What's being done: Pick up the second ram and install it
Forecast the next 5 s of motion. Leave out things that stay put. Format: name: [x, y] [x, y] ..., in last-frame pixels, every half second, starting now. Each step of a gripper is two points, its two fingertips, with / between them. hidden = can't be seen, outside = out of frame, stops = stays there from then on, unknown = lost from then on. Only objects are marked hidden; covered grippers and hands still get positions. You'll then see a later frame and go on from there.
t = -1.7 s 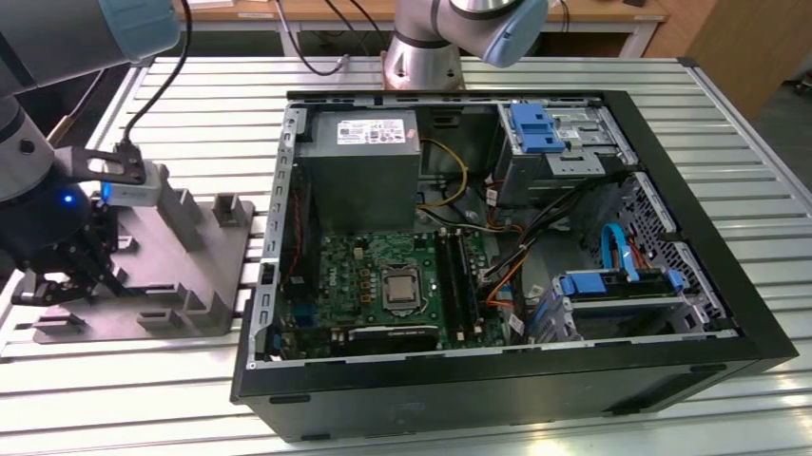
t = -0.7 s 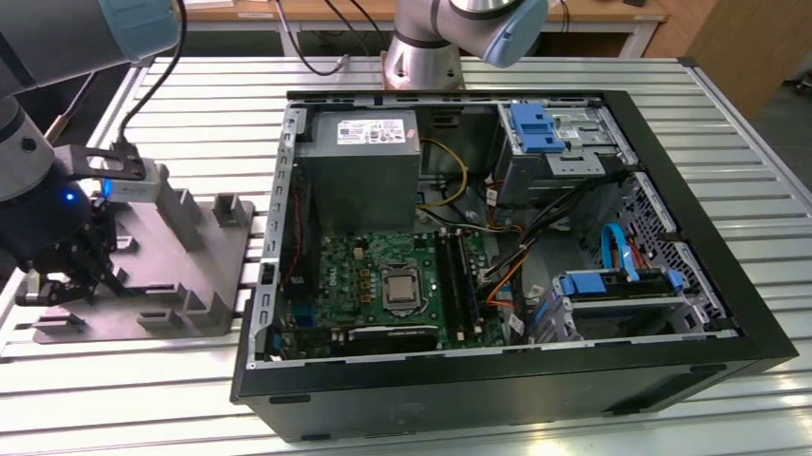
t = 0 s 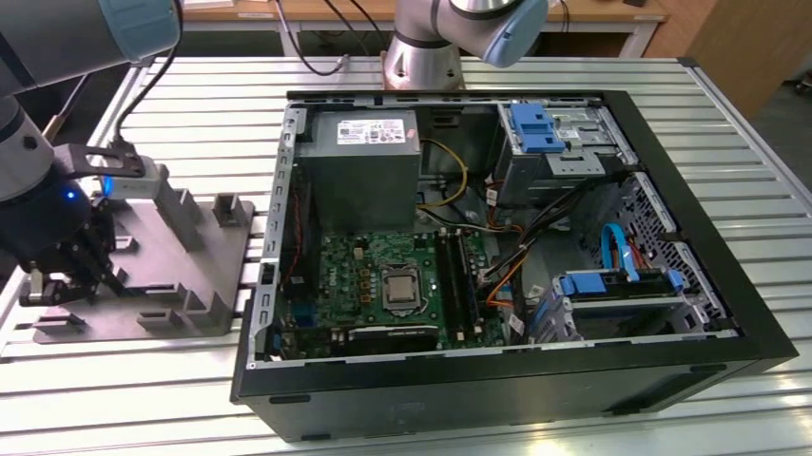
gripper: [118, 304]/[118, 304] [119, 303]/[119, 303] [120, 303]/[120, 303] [120, 301]/[120, 301] [121, 300]/[121, 301] [119, 298]/[119, 298] [120, 298]/[120, 298] [122, 292]/[118, 303] [124, 287]/[116, 308] stops

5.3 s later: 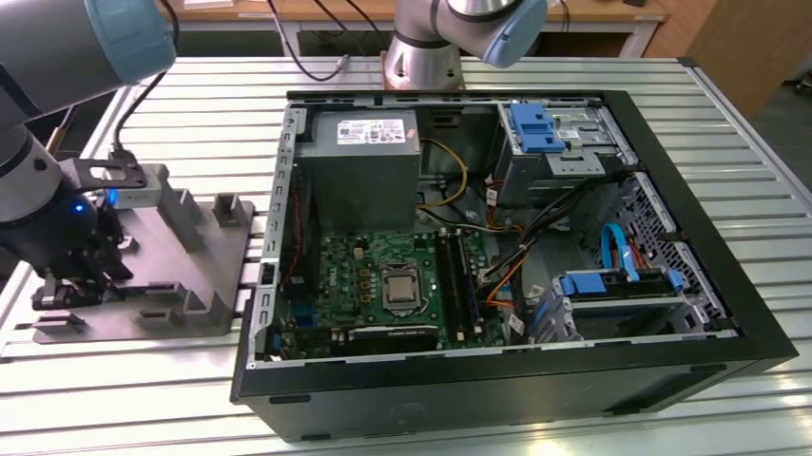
dark RAM stick: [113, 295] [113, 295] [113, 295] [113, 295] [113, 294] [113, 294] [113, 294] [111, 291] [109, 287] [107, 283] [105, 280]
gripper: [129, 289]/[122, 309] [131, 292]/[125, 312] [131, 292]/[125, 312] [131, 295]/[127, 309] [129, 301]/[128, 304] [129, 301]/[128, 304] [130, 301]/[129, 304] [129, 300]/[128, 303] [125, 295]/[124, 298] [122, 291]/[122, 294] [120, 288]/[119, 291]

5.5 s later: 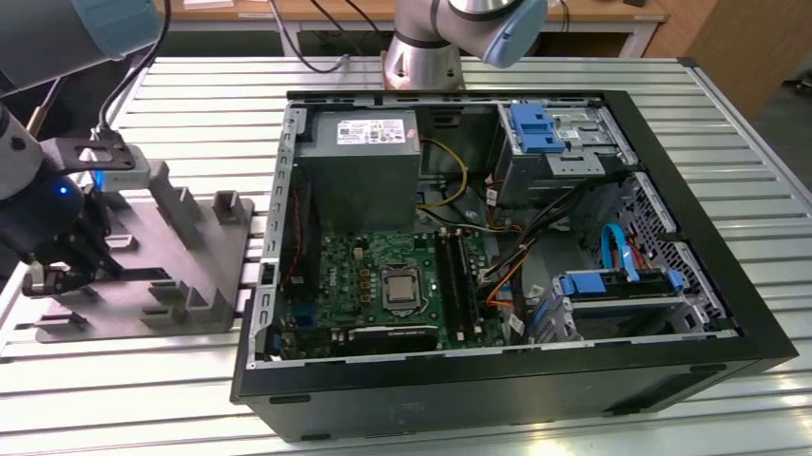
dark RAM stick: [103, 276] [101, 273] [98, 270] [96, 267] [94, 264] [92, 261] [90, 258] [88, 255] [85, 251] [83, 246] [80, 242]
gripper: [117, 285]/[116, 288] [115, 282]/[114, 285] [113, 279]/[112, 282] [110, 276]/[109, 279] [109, 273]/[108, 276] [107, 270]/[106, 273] [105, 267]/[104, 270] [103, 264]/[102, 267] [100, 260]/[99, 263] [98, 257]/[97, 260] [95, 253]/[94, 256]

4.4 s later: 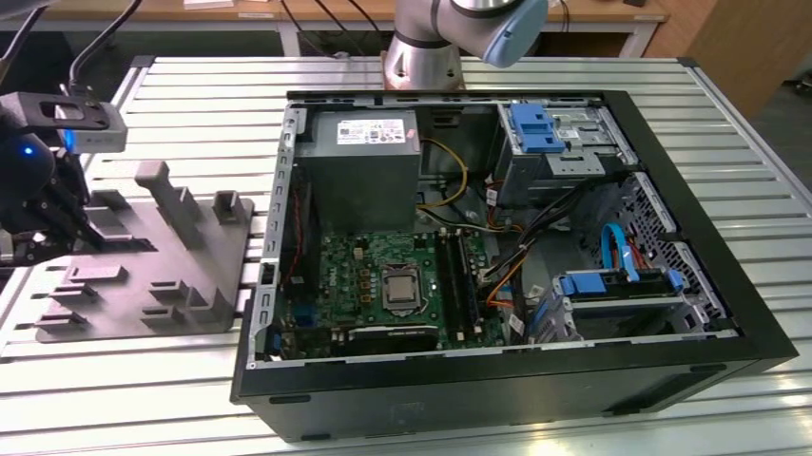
dark RAM stick: [84, 247] [81, 243] [78, 239] [76, 236] [74, 233] [71, 230] [69, 227] [65, 220] [61, 216] [57, 212] [54, 207]
gripper: [98, 257]/[97, 260] [95, 254]/[94, 257] [93, 250]/[92, 253] [90, 246]/[89, 250] [87, 244]/[86, 247] [85, 241]/[84, 244] [82, 237]/[81, 240] [78, 232]/[77, 236] [74, 227]/[73, 231] [70, 223]/[69, 226] [66, 219]/[65, 222]

